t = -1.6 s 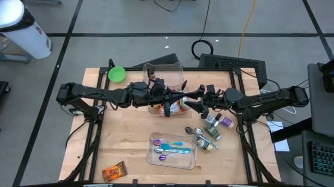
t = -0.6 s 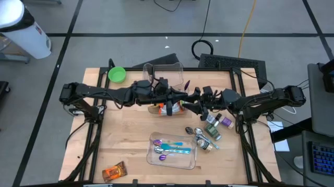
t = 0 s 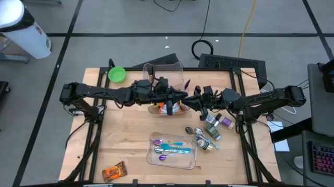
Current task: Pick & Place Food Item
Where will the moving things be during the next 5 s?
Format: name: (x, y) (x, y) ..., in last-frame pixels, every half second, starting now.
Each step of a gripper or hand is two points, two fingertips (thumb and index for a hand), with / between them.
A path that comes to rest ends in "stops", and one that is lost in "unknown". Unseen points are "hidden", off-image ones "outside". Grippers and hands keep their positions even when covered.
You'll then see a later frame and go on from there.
shiny metallic spoon: (185, 92) (190, 93) (196, 93) (194, 103) (189, 117) (180, 132) (175, 140) (170, 147) (170, 148) (171, 148) (175, 149)
robot's left gripper: (187, 93)/(188, 94) (185, 80)/(185, 84) (167, 64)/(166, 68) (159, 64)/(156, 68) (153, 82)/(151, 86) (151, 101)/(149, 106) (149, 105)/(147, 111) (149, 106)/(147, 112) (148, 107)/(147, 113) (148, 107)/(146, 113) (136, 107)/(133, 113)
robot's right gripper: (182, 101)/(182, 101) (189, 95)/(189, 95) (195, 92)/(195, 92) (193, 111)/(193, 111) (194, 121)/(194, 120) (177, 139)/(176, 138) (174, 148)/(174, 148) (177, 151)/(177, 151) (176, 151)/(176, 150) (174, 152)/(175, 149) (170, 129)/(171, 125)

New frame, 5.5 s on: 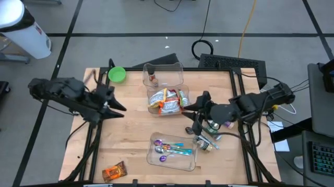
robot's left gripper: (128, 111)/(126, 117) (142, 121)/(141, 127) (163, 117)/(162, 122) (164, 110)/(163, 115) (162, 108)/(162, 113) (162, 107)/(162, 112) (162, 110)/(161, 114) (162, 111)/(161, 116) (162, 111)/(161, 116) (162, 110)/(161, 115) (163, 107)/(163, 111)
robot's right gripper: (182, 113)/(184, 109) (177, 114)/(179, 110) (192, 115)/(194, 109) (210, 123)/(213, 113) (217, 125)/(221, 116) (214, 123)/(218, 115) (208, 121)/(212, 112) (208, 123)/(212, 115) (207, 119)/(212, 113) (208, 120)/(213, 114) (204, 118)/(207, 114)

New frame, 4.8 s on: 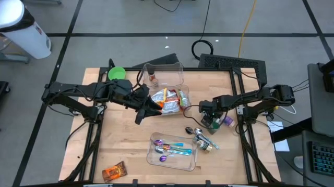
white-capped spice bottle: (210, 118) (203, 117) (198, 108) (195, 103) (195, 102) (197, 101) (197, 101) (196, 102) (195, 104) stops
robot's left gripper: (162, 109)/(162, 114) (163, 103)/(163, 108) (163, 96)/(165, 99) (177, 98)/(179, 100) (179, 91)/(182, 92) (178, 90)/(182, 91) (185, 99)/(189, 99) (186, 99)/(191, 99) (185, 99)/(190, 98) (186, 100)/(189, 99) (186, 101)/(189, 101)
robot's right gripper: (207, 119)/(212, 113) (197, 119)/(200, 115) (190, 110)/(193, 106) (186, 100)/(188, 94) (185, 104)/(187, 98) (186, 104)/(188, 98) (189, 104)/(191, 98) (188, 103)/(190, 97) (187, 106)/(189, 99) (187, 107)/(188, 100) (185, 108)/(187, 97)

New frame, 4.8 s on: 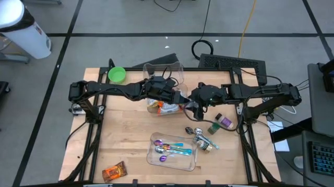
white-capped spice bottle: (195, 106) (196, 103) (197, 101) (199, 98) (196, 90) (195, 89) (195, 89) (195, 89) (194, 89) (197, 84) (195, 75)
robot's left gripper: (186, 101)/(189, 101) (186, 101)/(189, 101) (189, 96)/(191, 96) (191, 93)/(191, 93) (187, 85)/(186, 84) (186, 84)/(186, 84) (186, 84)/(186, 83) (186, 84)/(186, 83) (186, 84)/(186, 83) (185, 77)/(182, 75) (163, 50)/(155, 53)
robot's right gripper: (185, 108)/(187, 98) (187, 108)/(189, 97) (195, 99)/(198, 89) (201, 92)/(203, 80) (196, 98)/(200, 85) (195, 96)/(200, 84) (194, 95)/(198, 86) (193, 96)/(197, 86) (194, 95)/(197, 87) (196, 91)/(199, 83) (202, 79)/(206, 70)

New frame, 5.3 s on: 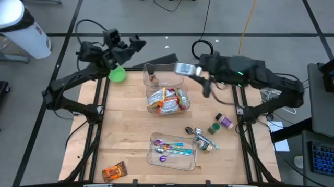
white-capped spice bottle: (188, 70) (169, 70) (169, 72) (174, 72) (175, 72) (176, 75) (177, 76) (179, 77) stops
clear plastic spice bin: (163, 75) (163, 75) (163, 75) (163, 75) (163, 75) (164, 75) (165, 75) (168, 76) (171, 76) stops
robot's left gripper: (145, 43)/(135, 50) (138, 48)/(128, 56) (137, 49)/(130, 57) (140, 51)/(133, 58) (140, 46)/(135, 54) (142, 49)/(137, 56) (143, 50)/(138, 57) stops
robot's right gripper: (189, 75)/(192, 67) (170, 73)/(171, 68) (170, 74)/(172, 69) (178, 76)/(179, 70) (178, 76)/(178, 70) (181, 82)/(181, 77) (184, 83)/(184, 77) (185, 85)/(186, 80) (183, 84)/(184, 79) stops

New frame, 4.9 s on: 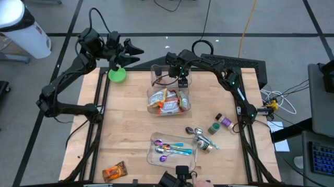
human hand: (190, 182)/(193, 173) (190, 184)/(192, 177) (189, 186)/(190, 181) outside outside outside outside outside outside outside outside
robot's left gripper: (143, 52)/(139, 59) (143, 52)/(139, 59) (143, 55)/(138, 62) (132, 77)/(128, 83) (123, 80)/(123, 87) (139, 80)/(140, 87) (167, 95)/(165, 103) (175, 98)/(173, 106) (176, 98)/(174, 107) (176, 97)/(174, 106) (176, 96)/(175, 104)
robot's right gripper: (184, 84)/(184, 77) (182, 82)/(182, 75) (177, 77)/(178, 69) (162, 68)/(165, 60) (147, 84)/(149, 76) (150, 92)/(151, 83) (197, 101)/(201, 92) (219, 128)/(219, 118) (218, 134)/(217, 125) (216, 129)/(215, 121) (216, 131)/(213, 123)

